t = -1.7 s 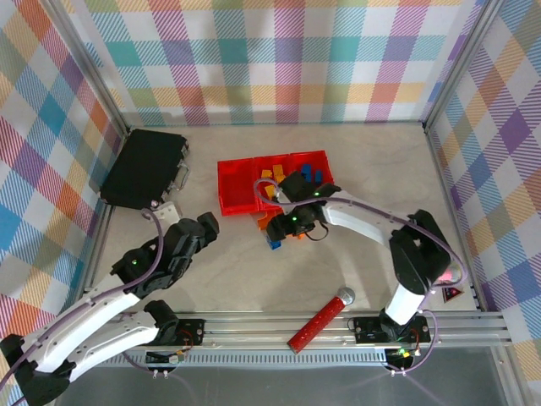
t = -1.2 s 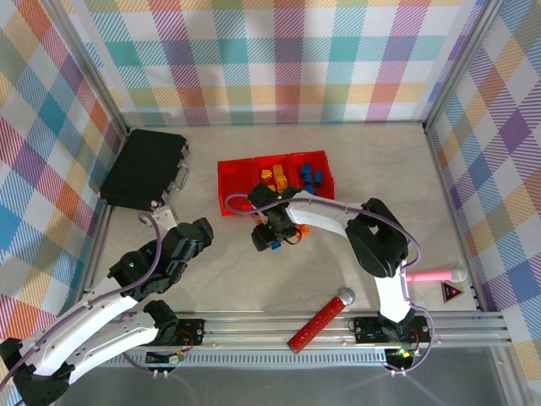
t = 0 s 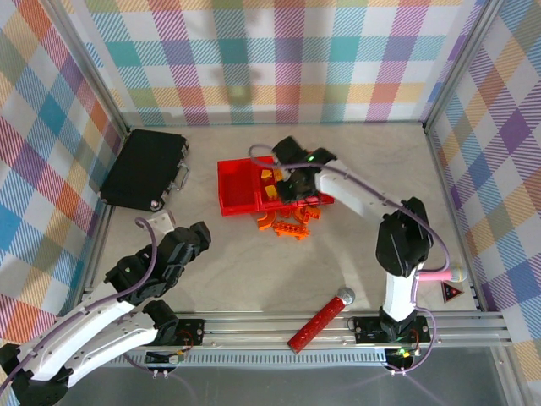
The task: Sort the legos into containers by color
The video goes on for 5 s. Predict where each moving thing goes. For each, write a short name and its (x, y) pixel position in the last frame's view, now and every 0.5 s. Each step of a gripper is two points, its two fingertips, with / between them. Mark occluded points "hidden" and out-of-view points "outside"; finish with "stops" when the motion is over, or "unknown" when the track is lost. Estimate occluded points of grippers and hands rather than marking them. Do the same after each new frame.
robot's left gripper: (167, 240)/(198, 227) (183, 243)/(215, 234) (204, 239)/(235, 237) (266, 239)/(283, 263) (288, 221)/(283, 249) (296, 217)/(289, 240) (292, 219)/(287, 239) (290, 221)/(286, 238) (291, 225)/(286, 243) (294, 226)/(290, 239) (293, 229)/(291, 236)
robot's right gripper: (286, 197)/(295, 194) (302, 174)/(310, 171) (300, 174)/(317, 168) (325, 181)/(346, 177) (342, 215)/(364, 215) (344, 224)/(366, 225) (342, 226)/(364, 226) stops

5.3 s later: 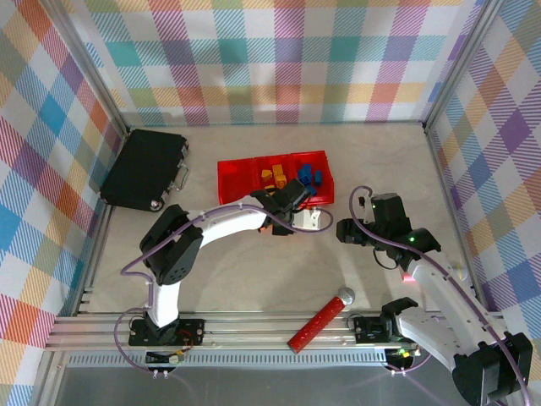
long orange lego piece: (277, 225) hidden hidden (225, 177) (231, 183) (236, 191) stops
robot's left gripper: (292, 217)/(292, 225) (260, 161)/(266, 166) (227, 155)/(236, 156) (221, 169)/(229, 169) (228, 176)/(235, 176) (233, 185)/(240, 185) (231, 182)/(242, 183) (230, 186)/(243, 187) (235, 181)/(257, 188) (265, 217)/(279, 230) (268, 218)/(278, 229)

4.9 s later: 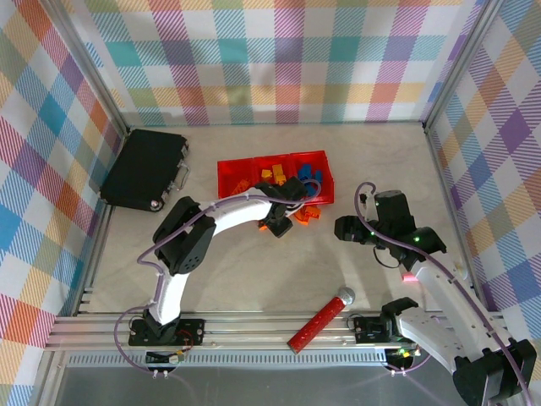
curved orange lego piece: (267, 222) (267, 222) (265, 222) (256, 216) (232, 187) (236, 185) (238, 188) (239, 188) (240, 189) hidden (240, 189)
robot's left gripper: (269, 217)/(279, 228) (270, 219)/(275, 225) (270, 223)/(270, 223) (266, 213)/(266, 213) (233, 178)/(233, 178) (240, 178)/(240, 178) (239, 182)/(242, 182) (235, 183)/(247, 183) (244, 169)/(262, 171) (239, 204)/(258, 209) (231, 211)/(251, 215)
robot's right gripper: (338, 226)/(358, 227) (338, 226)/(358, 227) (338, 226)/(358, 228) (337, 226)/(357, 227) (335, 226)/(354, 227) (335, 226)/(355, 227) (335, 226)/(355, 227) (335, 226)/(355, 227) (334, 225)/(354, 227) (326, 220)/(347, 219) (312, 208)/(330, 206)

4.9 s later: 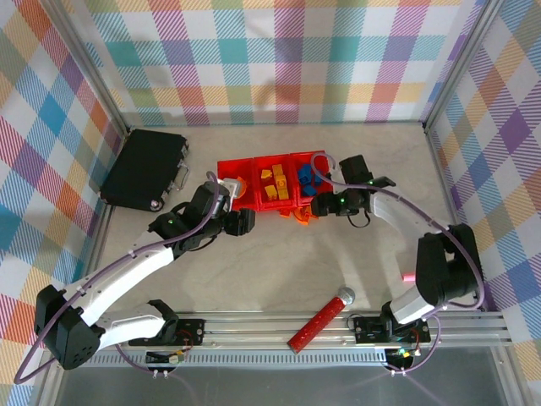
curved orange lego piece: (300, 217) (300, 217) (300, 217) (300, 217) (300, 217) (296, 217) (288, 218) stops
orange lego brick: (313, 211) (313, 211) (313, 211) (313, 211) (313, 212) (308, 216) (299, 223) (295, 226) (295, 227) hidden hidden
robot's left gripper: (231, 211)/(251, 215) (228, 221)/(248, 222) (234, 240)/(249, 238) (243, 231)/(253, 230) (243, 231)/(252, 229) (250, 218)/(258, 217) (249, 201)/(261, 199) (253, 216)/(270, 216) (289, 219)/(305, 229) (289, 225)/(298, 239) (295, 222)/(303, 235)
robot's right gripper: (315, 210)/(334, 208) (312, 206)/(330, 206) (312, 206)/(329, 206) (313, 204)/(330, 205) (310, 206)/(326, 207) (304, 208)/(319, 210) (288, 222)/(303, 222) (291, 214)/(309, 212) (343, 203)/(366, 204) (350, 220)/(373, 221) (350, 222)/(373, 223)

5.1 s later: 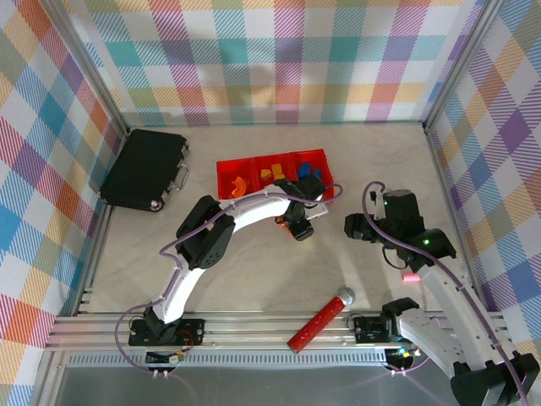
orange lego brick: hidden hidden hidden hidden (232, 187) (238, 189) (244, 191) hidden (244, 184) stops
robot's left gripper: (295, 223)/(303, 235) (295, 227)/(299, 232) (289, 205)/(294, 209) (226, 167)/(232, 167) (228, 177)/(234, 177) (230, 180)/(237, 179) (228, 181)/(243, 180) (254, 185)/(273, 194) (282, 217)/(294, 229) (282, 219)/(292, 231) (288, 213)/(297, 220)

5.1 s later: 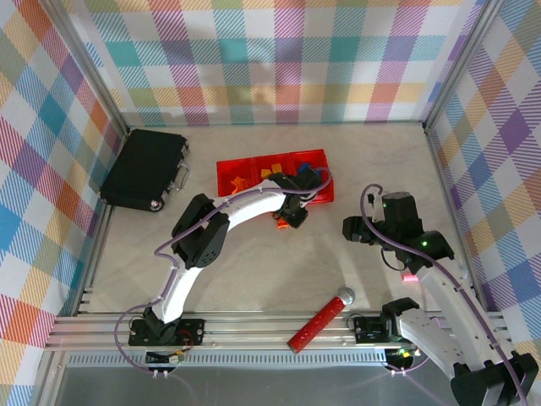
curved orange lego piece: (285, 218) (284, 219) (276, 224) hidden hidden hidden hidden hidden hidden (269, 220) (265, 214)
small orange lego brick: (275, 212) (273, 213) hidden hidden hidden hidden hidden hidden hidden (249, 218) (238, 221)
robot's left gripper: (287, 214)/(296, 221) (286, 220)/(292, 224) (277, 225)/(286, 231) (269, 226)/(279, 238) (272, 230)/(278, 243) (275, 220)/(280, 234) (274, 225)/(277, 235) (273, 225)/(275, 230) (275, 225)/(275, 227) (274, 216)/(274, 217) (270, 207)/(276, 217)

